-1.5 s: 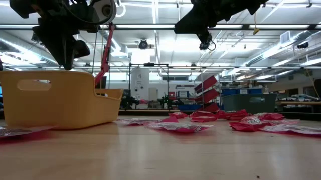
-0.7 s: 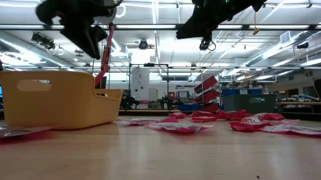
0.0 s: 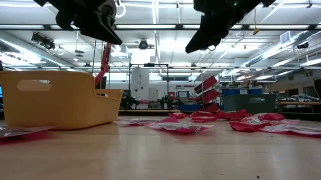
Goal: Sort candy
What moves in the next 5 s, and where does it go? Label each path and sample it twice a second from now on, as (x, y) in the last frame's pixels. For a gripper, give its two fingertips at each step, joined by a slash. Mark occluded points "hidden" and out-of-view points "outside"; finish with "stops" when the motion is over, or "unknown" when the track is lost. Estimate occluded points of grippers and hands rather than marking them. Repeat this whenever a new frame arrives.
red candy packet: (180, 127) (180, 127) (180, 127) (180, 127) (180, 127) (180, 127) (183, 125) (181, 125) (178, 114) (157, 62) (146, 18)
robot's left gripper: (121, 43)/(117, 43) (118, 26)/(115, 25) (119, 32)/(117, 32) (117, 39)/(114, 38) (115, 41)/(112, 39) (115, 41)/(112, 39) (115, 42)/(112, 40) (115, 42)/(112, 40) (114, 41)/(111, 39) (107, 32)/(100, 28) (104, 12)/(95, 6)
robot's right gripper: (186, 51)/(187, 52) (181, 77)/(182, 79) (175, 95)/(176, 97) (172, 108)/(173, 109) (173, 109)/(174, 109) (172, 108)/(173, 108) (172, 125)/(173, 124) (170, 127)/(171, 126) (169, 122)/(169, 122) (149, 60)/(149, 60) outside

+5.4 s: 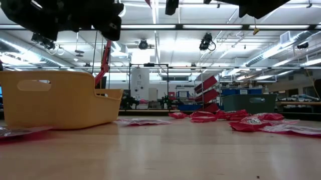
red candy packet: (147, 1) hidden hidden hidden hidden hidden hidden hidden (174, 123) stops
robot's left gripper: (123, 6)/outside outside outside outside outside outside outside outside outside outside (122, 2)/outside
robot's right gripper: outside outside outside outside outside outside outside outside outside (161, 55)/(161, 55) (190, 88)/(187, 89)

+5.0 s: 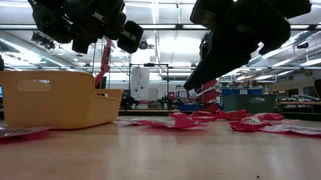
red candy packet: (174, 123) (172, 123) (172, 119) (148, 100) (125, 86) (125, 85) (122, 78) (112, 52) hidden hidden hidden
robot's left gripper: (122, 2)/outside (127, 5)/outside (128, 11)/(115, 3) (132, 39)/(120, 34) (122, 58)/(109, 54) (116, 71)/(103, 67) (120, 75)/(110, 72) (116, 65)/(116, 65) outside outside (56, 61)/(56, 61)
robot's right gripper: (190, 88)/(187, 89) (191, 128)/(188, 125) (188, 130)/(188, 129) (157, 82)/(157, 82) (139, 53)/(139, 53) (136, 58)/(136, 58) (131, 47)/(131, 47) (135, 38)/(135, 39) (175, 29)/(175, 29) (179, 45)/(179, 45) (178, 45)/(178, 46)

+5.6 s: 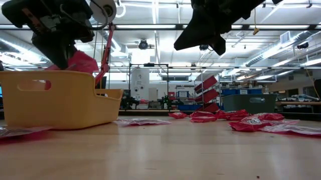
red candy packet: (70, 69) (71, 77) (71, 85) (72, 89) (72, 93) (74, 95) (72, 96) (72, 96) (66, 89) stops
yellow plastic bin: (60, 100) (60, 100) (60, 100) (56, 100) (52, 100) (50, 100) (50, 100) (50, 100) (50, 100) (51, 100) (64, 99)
robot's left gripper: (65, 70)/(65, 70) (66, 85)/(66, 85) (67, 88)/(67, 88) (63, 99)/(63, 99) (65, 102)/(64, 101) (69, 102)/(65, 99) (69, 103)/(63, 98) (74, 92)/(66, 85) (88, 74)/(81, 68) (89, 38)/(83, 32) (88, 30)/(83, 23)
robot's right gripper: (176, 47)/(176, 47) (175, 47)/(175, 48) (175, 47)/(175, 48) (175, 47)/(175, 47) (175, 47)/(175, 47) (175, 47)/(175, 47) (165, 62)/(165, 62) (153, 57)/(153, 57) (131, 72)/(131, 73) (118, 85)/(118, 85) (121, 86)/(121, 86)

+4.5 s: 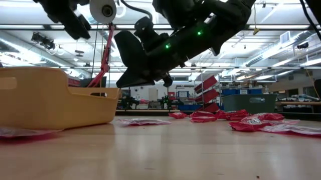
red candy packet: (66, 89) (67, 90) (67, 90) (67, 90) (67, 90) (66, 90) (66, 90) (66, 91) hidden (56, 95) (56, 94)
yellow plastic bin: (51, 100) (64, 99) (67, 98) (67, 98) (66, 98) (65, 98) (65, 98) (64, 99) (59, 99) (56, 99) (55, 100)
robot's left gripper: (89, 38)/(83, 32) (88, 30)/(83, 23) (73, 48)/(64, 40) (68, 46)/(57, 38) (67, 46)/(56, 37) (65, 44)/(53, 35) (73, 64)/(65, 59) (64, 89)/(63, 88) (64, 90)/(64, 90) (67, 90)/(66, 90) (73, 79)/(73, 79)
robot's right gripper: (118, 85)/(118, 85) (121, 86)/(121, 86) (116, 61)/(116, 61) (133, 84)/(133, 84) (126, 87)/(126, 87) (122, 82)/(122, 82) (146, 104)/(146, 104) (162, 99)/(162, 99) (162, 99)/(162, 99) (155, 93)/(155, 93) (132, 68)/(132, 68)

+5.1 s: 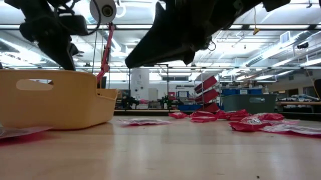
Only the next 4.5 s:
red and silver candy packet: (13, 132) (13, 132) (13, 132) (13, 132) (13, 132) (13, 132) (13, 133) (17, 133) (20, 134) (51, 135)
robot's left gripper: (75, 74)/(74, 74) (78, 29)/(77, 28) (57, 11)/(55, 10) (53, 23)/(51, 21) (54, 27)/(53, 26) (56, 28)/(55, 26) (57, 27)/(55, 26) (60, 23)/(58, 22) (60, 22)/(59, 21) (55, 25)/(53, 24)
robot's right gripper: (129, 62)/(129, 62) (100, 65)/(100, 65) (48, 95)/(54, 97) (53, 123)/(70, 129) (45, 116)/(62, 127) (42, 117)/(57, 128) (62, 137)/(71, 140) (36, 86)/(36, 86) (55, 132)/(55, 132) (85, 154)/(85, 154)

